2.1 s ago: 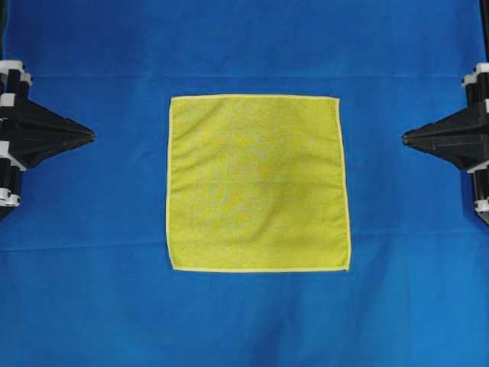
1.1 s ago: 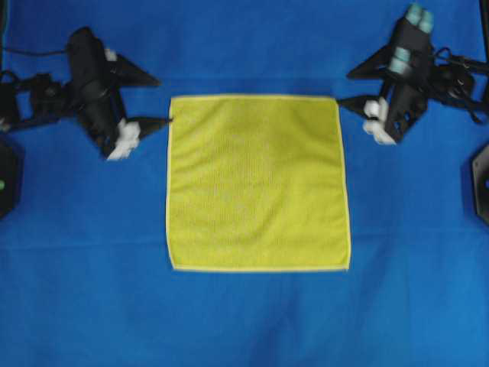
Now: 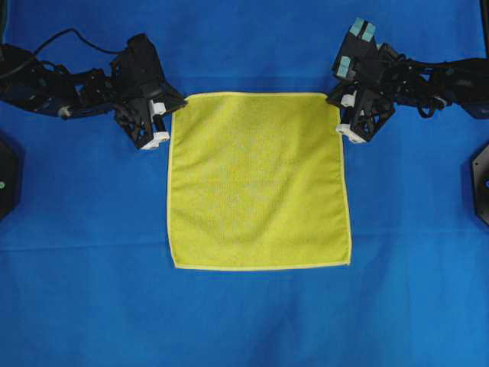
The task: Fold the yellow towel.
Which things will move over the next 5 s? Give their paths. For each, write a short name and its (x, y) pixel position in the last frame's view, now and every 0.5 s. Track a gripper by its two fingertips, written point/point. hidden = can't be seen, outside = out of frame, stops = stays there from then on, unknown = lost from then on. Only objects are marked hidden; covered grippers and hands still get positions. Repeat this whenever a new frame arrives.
yellow towel: (258, 181) (258, 179) (258, 196) (261, 212) (258, 225) (258, 227) (258, 227) (258, 227) (257, 223) (260, 209) (264, 195)
robot's left gripper: (178, 101)/(180, 107) (181, 91)/(183, 97) (186, 141)/(187, 148) (185, 225)/(184, 233) (187, 260)/(186, 268) (192, 249)/(187, 281) (194, 204)/(192, 237) (185, 177)/(186, 208) (178, 183)/(178, 197) (179, 189)/(180, 196) (183, 188)/(184, 196)
robot's right gripper: (326, 103)/(332, 90) (330, 95)/(336, 83) (332, 128)/(336, 114) (338, 212)/(340, 198) (336, 258)/(337, 243) (338, 280)/(339, 240) (333, 219)/(340, 176) (330, 194)/(340, 154) (329, 197)/(339, 161) (337, 189)/(340, 175) (346, 174)/(349, 159)

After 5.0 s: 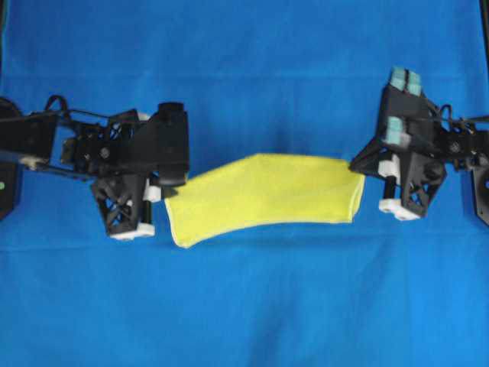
yellow towel: (264, 194) (272, 181) (279, 168) (293, 157) (332, 159) (334, 170) (296, 166) (294, 171) (288, 169) (283, 168) (282, 170)
robot's left gripper: (183, 187)/(183, 196) (193, 203)/(193, 211) (264, 246)/(261, 255) (298, 254)/(295, 264) (352, 258)/(349, 267) (332, 254)/(330, 262) (267, 242)/(266, 249) (278, 246)/(277, 254) (275, 222)/(268, 271) (251, 215)/(243, 264) (204, 162)/(199, 212)
robot's right gripper: (347, 174)/(350, 159) (345, 142)/(350, 127) (303, 70)/(310, 55) (281, 59)/(288, 45) (340, 61)/(348, 47) (326, 76)/(334, 62) (272, 81)/(279, 68) (266, 94)/(271, 81) (255, 109)/(271, 69) (282, 110)/(297, 64) (357, 123)/(370, 76)

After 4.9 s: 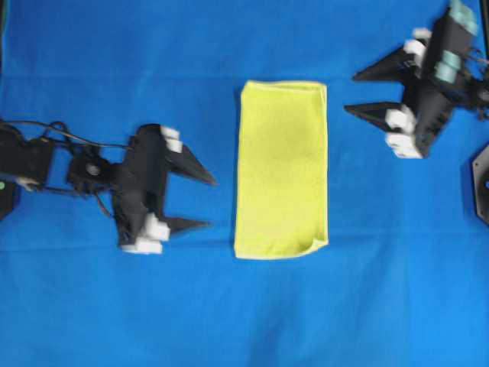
yellow towel: (282, 170) (282, 170) (282, 169) (282, 168) (282, 167) (282, 165) (282, 159) (283, 157) (283, 180) (281, 202) (281, 203)
robot's left gripper: (219, 179)/(212, 229) (179, 142)/(176, 191) (205, 111)/(209, 159) (242, 69)/(255, 108) (244, 69)/(259, 102) (248, 80)/(251, 86) (252, 76)/(254, 82) (252, 75)/(254, 81) (248, 145)/(248, 152) (239, 223)/(238, 230) (241, 235)/(240, 242)
robot's right gripper: (341, 117)/(355, 69) (371, 138)/(382, 92) (360, 105)/(378, 63) (317, 105)/(336, 68) (312, 105)/(331, 73) (318, 95)/(325, 83) (313, 87)/(320, 74) (316, 85)/(323, 72) (323, 144)/(328, 129) (320, 216)/(322, 200) (318, 236)/(320, 220)

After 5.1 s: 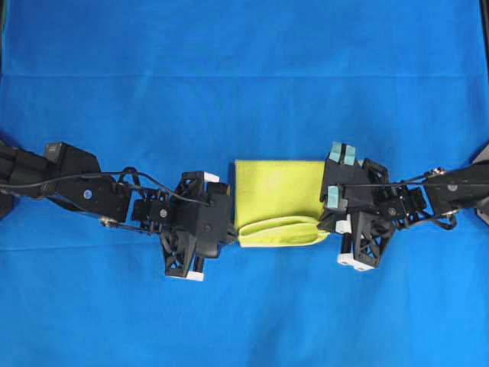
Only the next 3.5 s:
robot's left gripper: (242, 234)/(241, 243) (244, 225)/(238, 258) (219, 226)/(209, 263) (157, 200)/(146, 240) (97, 159)/(89, 198) (80, 144)/(75, 181) stops
robot's right gripper: (318, 237)/(321, 221) (316, 270)/(318, 227) (337, 273)/(334, 223) (395, 224)/(388, 168) (426, 173)/(428, 122) (425, 166)/(429, 119) stops

